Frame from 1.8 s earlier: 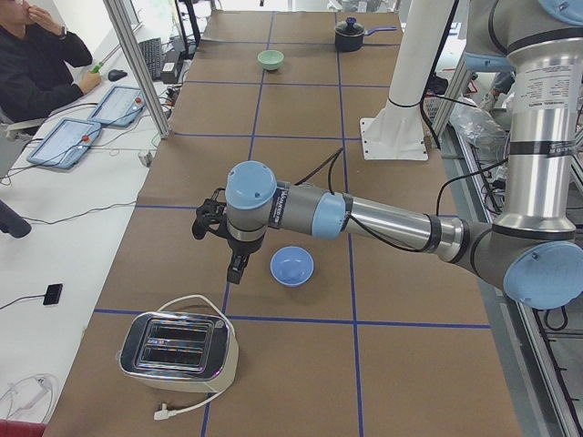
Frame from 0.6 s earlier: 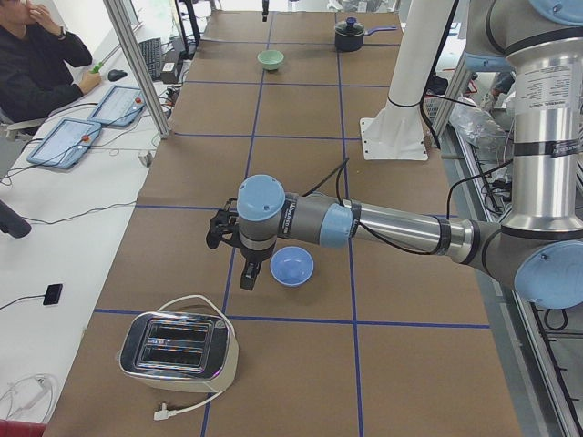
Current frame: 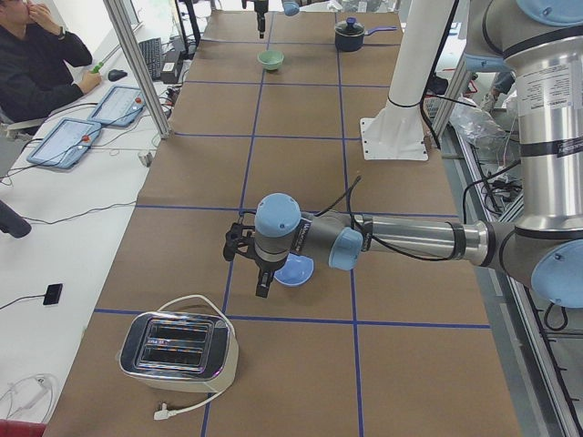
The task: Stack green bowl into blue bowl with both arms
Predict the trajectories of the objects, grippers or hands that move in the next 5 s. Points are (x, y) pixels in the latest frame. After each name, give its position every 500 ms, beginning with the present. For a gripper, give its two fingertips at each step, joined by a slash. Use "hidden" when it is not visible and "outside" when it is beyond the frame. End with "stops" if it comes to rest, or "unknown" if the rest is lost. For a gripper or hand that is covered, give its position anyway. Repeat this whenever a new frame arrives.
robot's left gripper: (264, 290)/(272, 260) (269, 298)/(276, 269) (272, 292)/(277, 265) (275, 294)/(280, 267) (276, 295)/(282, 268) (279, 296)/(285, 271) (279, 295)/(285, 270) (279, 292)/(284, 270) (280, 287)/(283, 273) (281, 286)/(283, 274) (282, 280)/(282, 279)
robot's right gripper: (262, 41)/(260, 33) (261, 44)/(259, 36) (264, 49)/(262, 41) (267, 54)/(264, 46) (268, 56)/(265, 48) (269, 58)/(266, 50) (269, 59)/(266, 51) (268, 59)/(266, 53) stops

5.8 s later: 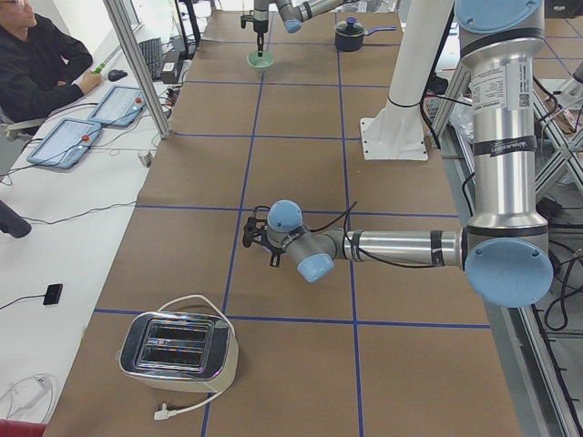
blue bowl: hidden (265, 187) (271, 169) (277, 150) (284, 130) (286, 127) (288, 129) (289, 130) (291, 130) hidden hidden
green bowl: (261, 61) (255, 67) (254, 71) (253, 75) (252, 78) (253, 79) (253, 80) (253, 80) (254, 81) (256, 90) (262, 98)
robot's left gripper: (277, 260)/(277, 259) (267, 212)/(267, 211) (279, 164)/(279, 163) (289, 139)/(289, 139) (288, 137)/(288, 137) (290, 139)/(289, 138) (290, 141)/(290, 140) (291, 143)/(291, 142) (291, 143)/(291, 135) (280, 151)/(281, 135) (263, 181)/(268, 161)
robot's right gripper: (262, 58)/(262, 57) (257, 64)/(257, 63) (256, 71)/(256, 71) (255, 74)/(255, 74) (256, 77)/(256, 77) (256, 78)/(256, 77) (256, 78)/(256, 78) (256, 78)/(256, 78) (256, 78)/(256, 78) (256, 82)/(256, 81) (265, 98)/(266, 97)

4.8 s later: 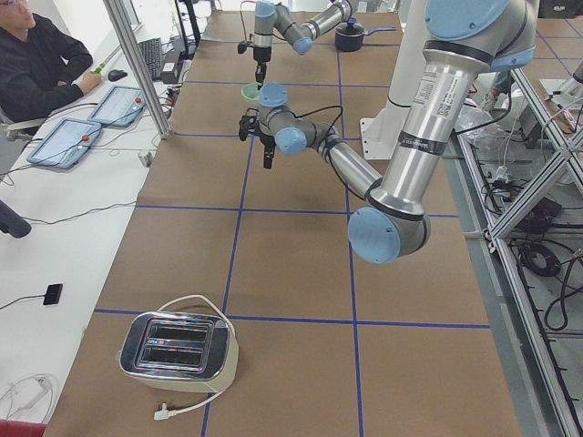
green bowl: (258, 95) (269, 103) (280, 111) (289, 118) (287, 120) stops
robot's left gripper: (269, 166)/(272, 147) (257, 200)/(263, 179) (252, 219)/(260, 196) (254, 243)/(263, 217) (254, 259)/(263, 230) (257, 265)/(266, 235) (258, 266)/(266, 236) (258, 266)/(266, 236) (257, 267)/(265, 236) (252, 281)/(262, 249) (251, 285)/(261, 253)
robot's right gripper: (260, 90)/(260, 90) (278, 104)/(278, 104) (291, 111)/(292, 111) (290, 113)/(290, 112) (289, 114)/(289, 114) stops

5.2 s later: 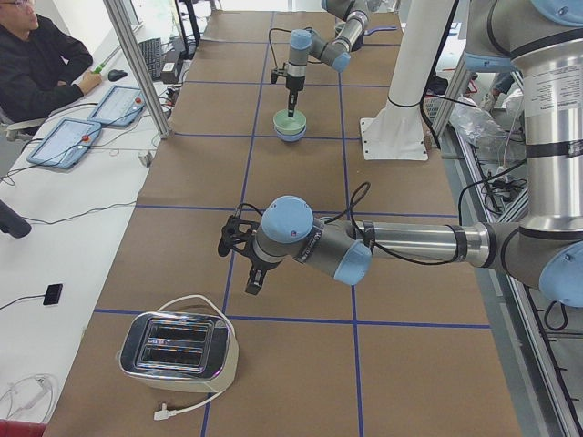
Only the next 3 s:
robot's right gripper: (291, 118)/(291, 117) (291, 118)/(291, 115) (286, 112)/(288, 104) (258, 69)/(258, 62) (250, 34)/(249, 26) (254, 15)/(253, 8) (261, 16)/(260, 8)

